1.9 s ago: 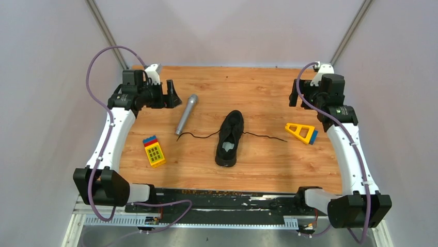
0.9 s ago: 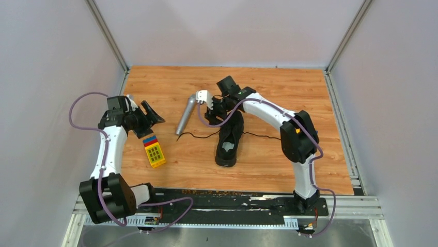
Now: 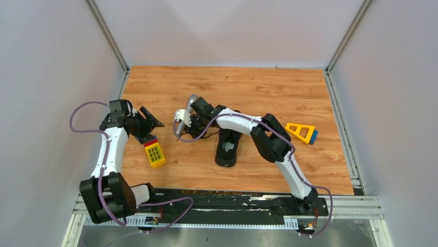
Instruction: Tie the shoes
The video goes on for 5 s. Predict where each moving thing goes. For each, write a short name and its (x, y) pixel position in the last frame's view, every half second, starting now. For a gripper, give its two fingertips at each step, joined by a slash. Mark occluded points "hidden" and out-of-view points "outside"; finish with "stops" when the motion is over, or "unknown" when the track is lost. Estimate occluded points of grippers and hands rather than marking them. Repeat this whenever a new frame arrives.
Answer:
black shoelace: (198, 136) (201, 129) (207, 117) (212, 105) (211, 105) (210, 106) (212, 108) (213, 108) (217, 107) stops
robot's left gripper: (154, 136)/(163, 125) (158, 122)/(167, 113) (179, 87)/(189, 84) (194, 93)/(199, 82) (205, 94)/(208, 84) (208, 92)/(208, 92) (209, 93)/(209, 93) (213, 89)/(213, 89) (220, 98)/(220, 98) (222, 101)/(222, 101) (222, 99)/(224, 100)
robot's right gripper: (194, 138)/(195, 133) (198, 127)/(198, 127) (208, 99)/(208, 98) (210, 94)/(211, 93) (207, 92)/(207, 91) (206, 91)/(206, 91) (212, 93)/(217, 90) (225, 93)/(233, 96) (220, 91)/(225, 101) (221, 92)/(221, 92) (221, 92)/(221, 92)

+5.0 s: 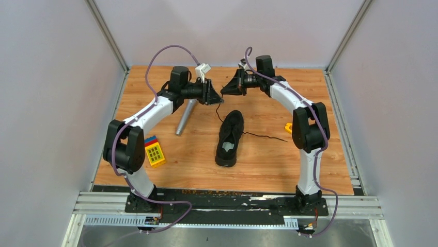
black shoelace: (218, 106) (220, 106) (218, 107) (218, 106) (218, 105) (217, 105) (217, 106) (221, 102) (222, 97) (223, 100) (223, 103)
black shoelace: (266, 136) (266, 136) (266, 136) (266, 136) (266, 136) (262, 131) (252, 113) (245, 108) (237, 96) (234, 93) (230, 92)
robot's left gripper: (222, 100)/(224, 101) (225, 102)/(225, 102) (222, 103)/(222, 103) (222, 102)/(222, 102) (222, 100)/(222, 100) (221, 98)/(221, 98) (221, 104)/(221, 104) (225, 97)/(225, 97) (227, 93)/(227, 93) (227, 96)/(227, 96) (231, 100)/(231, 100)
robot's right gripper: (221, 92)/(221, 92) (222, 89)/(225, 93) (258, 107)/(266, 115) (258, 128)/(264, 135) (263, 134)/(267, 139) (265, 133)/(265, 133) (257, 106)/(257, 106) (245, 99)/(245, 99) (238, 91)/(238, 91) (232, 87)/(232, 87) (227, 89)/(227, 88)

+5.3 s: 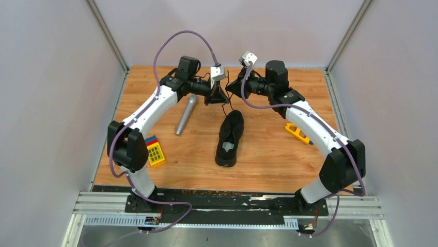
black shoelace: (224, 105) (224, 109) (226, 113) (226, 114) (222, 118) stops
black shoelace: (229, 92) (230, 99) (235, 111) (244, 118) (244, 118) (244, 114) (243, 108) (237, 108) (233, 112) (235, 115) hidden
robot's left gripper: (230, 102)/(230, 102) (229, 110)/(229, 110) (230, 113)/(230, 113) (228, 116)/(228, 116) (223, 123)/(223, 123) (223, 118)/(223, 118) (225, 117)/(225, 117) (230, 118)/(230, 118) (232, 122)/(232, 122) (233, 117)/(233, 117) (234, 115)/(234, 115)
robot's right gripper: (225, 88)/(226, 88) (224, 93)/(225, 92) (227, 95)/(227, 95) (249, 88)/(253, 88) (243, 115)/(250, 122) (244, 117)/(247, 122) (244, 110)/(244, 110) (235, 101)/(235, 101) (226, 111)/(227, 110) (230, 116)/(231, 115) (236, 117)/(239, 110)

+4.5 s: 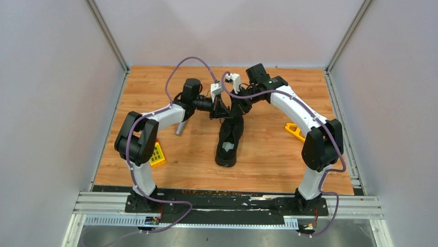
robot's right gripper: (230, 116)/(231, 116) (236, 117)/(239, 110) (242, 116)/(242, 109) (239, 111)/(238, 105) (237, 113)/(237, 110) (236, 113)/(235, 107) (234, 113)/(234, 112) (233, 113)/(233, 112) (234, 119)/(234, 118) (234, 126)/(234, 125) (234, 124)/(234, 123)

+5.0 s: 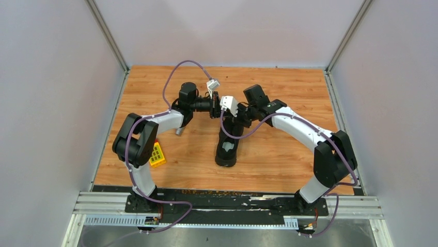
robot's left gripper: (234, 114)/(234, 114) (234, 116)/(234, 116) (232, 116)/(232, 116) (232, 119)/(232, 119) (231, 121)/(231, 121) (230, 121)/(230, 121) (230, 121)/(230, 121) (230, 121)/(230, 121) (221, 117)/(225, 119) (211, 109)/(214, 115) (214, 114)/(214, 120)
robot's right gripper: (234, 124)/(234, 123) (233, 121)/(233, 121) (237, 122)/(237, 118) (234, 124)/(236, 116) (241, 110)/(246, 109) (242, 118)/(247, 120) (240, 118)/(243, 121) (242, 117)/(242, 118) (249, 115)/(249, 115) (247, 115)/(250, 117) (257, 110)/(260, 108)

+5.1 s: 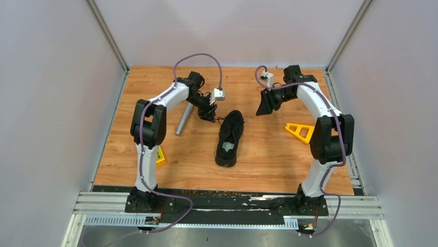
black shoelace: (221, 120) (221, 120) (221, 120) (221, 120) (221, 120) (221, 120) (221, 120) (215, 112) (197, 120) (192, 122) (191, 125)
black shoelace: (243, 122) (243, 122) (243, 122) (243, 122) (243, 122) (243, 122) (243, 122) (249, 119) (256, 128) (264, 130) (271, 128)
robot's left gripper: (215, 116)/(215, 122) (214, 118)/(214, 123) (218, 118)/(218, 122) (220, 120)/(220, 124) (217, 122)/(216, 126) (219, 121)/(219, 122) (217, 123)/(217, 123) (200, 113)/(200, 113) (172, 119)/(172, 119) (161, 123)/(161, 123) (170, 122)/(170, 122)
robot's right gripper: (256, 115)/(259, 112) (247, 126)/(246, 120) (245, 127)/(244, 121) (243, 122)/(243, 120) (243, 122)/(243, 121) (243, 122)/(243, 121) (243, 122)/(243, 121) (255, 119)/(256, 118) (271, 131)/(271, 131) (289, 134)/(289, 134) (305, 129)/(306, 129)

